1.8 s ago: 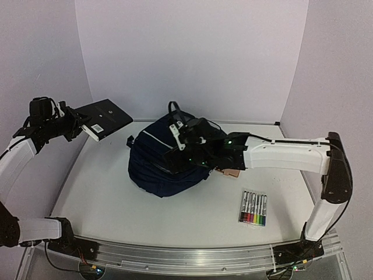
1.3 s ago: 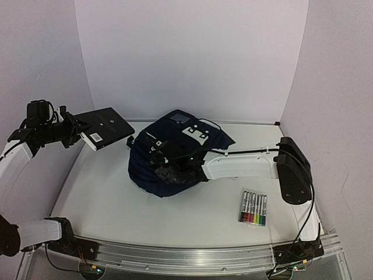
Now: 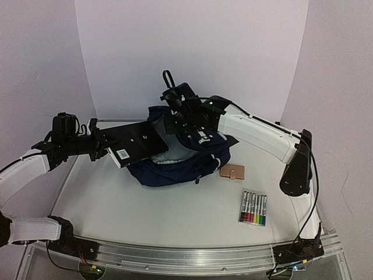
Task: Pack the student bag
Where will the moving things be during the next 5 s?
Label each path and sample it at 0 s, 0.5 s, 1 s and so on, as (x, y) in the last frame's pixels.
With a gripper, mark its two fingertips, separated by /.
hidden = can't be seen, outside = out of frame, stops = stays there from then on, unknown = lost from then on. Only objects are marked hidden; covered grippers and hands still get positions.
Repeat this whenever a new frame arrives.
large black notebook with barcode: (134, 143) (136, 151) (141, 153) (147, 149) (148, 152) (151, 155) (158, 150) (165, 144) hidden hidden hidden
navy blue backpack: (180, 149) (179, 151) (174, 154) (163, 157) stops
robot's left gripper: (119, 143)/(120, 140) (124, 145)/(125, 142) (124, 154)/(125, 151) (136, 146)/(137, 143) (126, 155)/(136, 145) (125, 165)/(133, 158) (135, 155)/(138, 152) (134, 149)/(143, 141) (105, 148)/(118, 134) stops
robot's right gripper: (172, 123)/(173, 122) (167, 124)/(169, 123) (161, 124)/(162, 124) (145, 132)/(147, 132) (146, 137)/(147, 137) (146, 137)/(147, 137) (143, 138)/(145, 138) (140, 138)/(152, 138) (199, 111)/(222, 112) (220, 145)/(237, 140) (228, 146)/(239, 142)

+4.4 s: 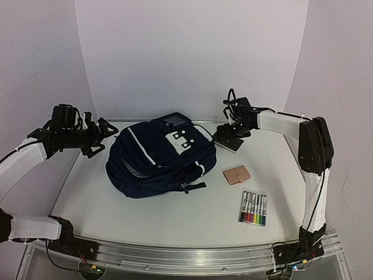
small black book with gold moon: (227, 141) (228, 140) (231, 138) (236, 141) (239, 146) (239, 146) (240, 146) (239, 146) (238, 146) (236, 150) (233, 156)
robot's left gripper: (104, 147)/(117, 131) (104, 150)/(117, 134) (103, 150)/(116, 134) (99, 149)/(113, 133) (98, 152)/(111, 136) (98, 153)/(111, 137) (97, 153)/(111, 137) stops
robot's right gripper: (218, 138)/(237, 134) (226, 146)/(239, 140) (233, 146)/(238, 144) (236, 149)/(236, 149) (233, 149)/(247, 150) (241, 148)/(258, 144) (243, 149)/(258, 147) (241, 151)/(256, 149) (238, 153)/(248, 150) (236, 155)/(243, 154) (227, 165)/(241, 162)

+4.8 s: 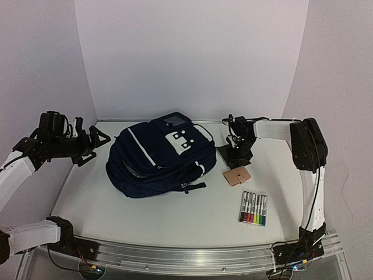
small black book with gold moon: (233, 156) (233, 156) (233, 156) (241, 153) (243, 151) (238, 146) (226, 118) (190, 93) (174, 74) (145, 86) (115, 98)
robot's left gripper: (96, 154)/(109, 139) (96, 154)/(110, 139) (96, 154)/(110, 139) (94, 155)/(108, 141) (93, 155)/(106, 140) (93, 155)/(107, 140) (114, 137)/(124, 124) (157, 121)/(160, 116) (172, 106)/(168, 106) (166, 94)/(164, 94) (135, 99)/(135, 99)
robot's right gripper: (230, 164)/(239, 163) (226, 159)/(244, 153) (224, 161)/(240, 156) (234, 157)/(241, 156) (238, 156)/(238, 156) (237, 144)/(237, 144) (229, 119)/(229, 119) (198, 92)/(198, 92) (194, 73)/(194, 73) (190, 87)/(190, 87) (187, 95)/(193, 104)

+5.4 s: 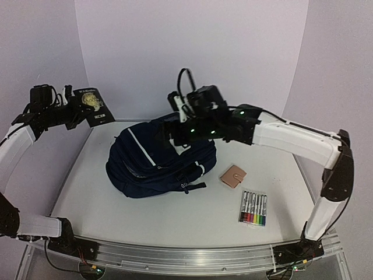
large black notebook with barcode: hidden hidden hidden (164, 148) (163, 149) (162, 150) (161, 151) (161, 154) stops
small black book with gold moon: (94, 107) (85, 129) (87, 136) (99, 144) (116, 148) (131, 154) (142, 146) (143, 149) (144, 152) (152, 155) hidden
robot's left gripper: (94, 109)/(94, 109) (85, 131)/(86, 131) (87, 139)/(87, 138) (95, 149)/(95, 148) (116, 146)/(116, 146) (127, 161)/(127, 161) (139, 149)/(139, 148) (132, 152)/(139, 143) (130, 159)/(134, 155) (143, 157)/(143, 157) (128, 163)/(137, 154)
robot's right gripper: (154, 137)/(177, 132) (128, 180)/(147, 162) (142, 167)/(150, 159) (147, 143)/(148, 143) (146, 139)/(148, 138) (144, 138)/(146, 137) (143, 138)/(145, 138) (143, 138)/(145, 138) (143, 138)/(144, 138) (143, 138)/(145, 138) (142, 137)/(167, 133)

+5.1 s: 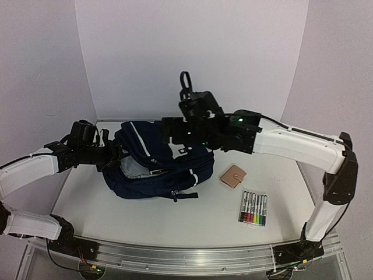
pack of colored markers: (254, 208) (245, 210) (235, 211) (226, 212) (217, 213) (213, 212) (209, 211) (205, 210) (202, 209) stops
robot's left gripper: (120, 163)/(131, 153) (108, 163)/(119, 149) (106, 151)/(117, 139) (134, 164)/(148, 156) (172, 192)/(187, 187) (191, 214)/(205, 210) (195, 214)/(205, 210) (192, 214)/(198, 211) (184, 211)/(195, 204) (178, 206)/(192, 197) (180, 209)/(191, 202)
robot's right gripper: (164, 128)/(192, 128) (231, 181)/(255, 184) (237, 203)/(259, 208) (209, 207)/(228, 211) (210, 196)/(229, 200) (224, 213)/(237, 214) (214, 213)/(223, 215) (215, 212)/(218, 214) (215, 206)/(215, 206) (216, 199)/(216, 199) (206, 204)/(217, 206)

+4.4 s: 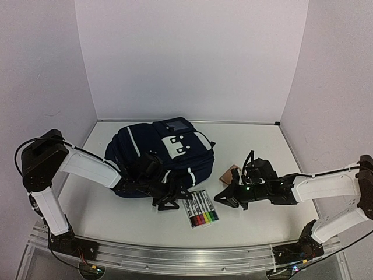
pack of colored markers: (200, 209) (200, 209) (198, 209) (193, 209) (189, 208) (179, 175) (137, 129) (96, 128) (89, 136) (104, 153) (125, 152)
robot's left gripper: (179, 206)/(192, 197) (179, 209)/(191, 202) (183, 209)/(193, 202) (184, 206)/(192, 201) (190, 202)/(191, 202) (186, 174)/(188, 173) (128, 123)/(129, 121) (92, 127)/(93, 125) (85, 132)/(86, 130) (103, 150)/(103, 149) (126, 145)/(126, 143)
robot's right gripper: (216, 199)/(216, 199) (207, 201)/(217, 204) (202, 205)/(209, 207) (200, 208)/(206, 211) (198, 208)/(204, 211) (206, 174)/(216, 178) (160, 153)/(180, 149) (126, 171)/(148, 156) (136, 162)/(143, 157) (149, 132)/(152, 132) (148, 137)/(150, 136)

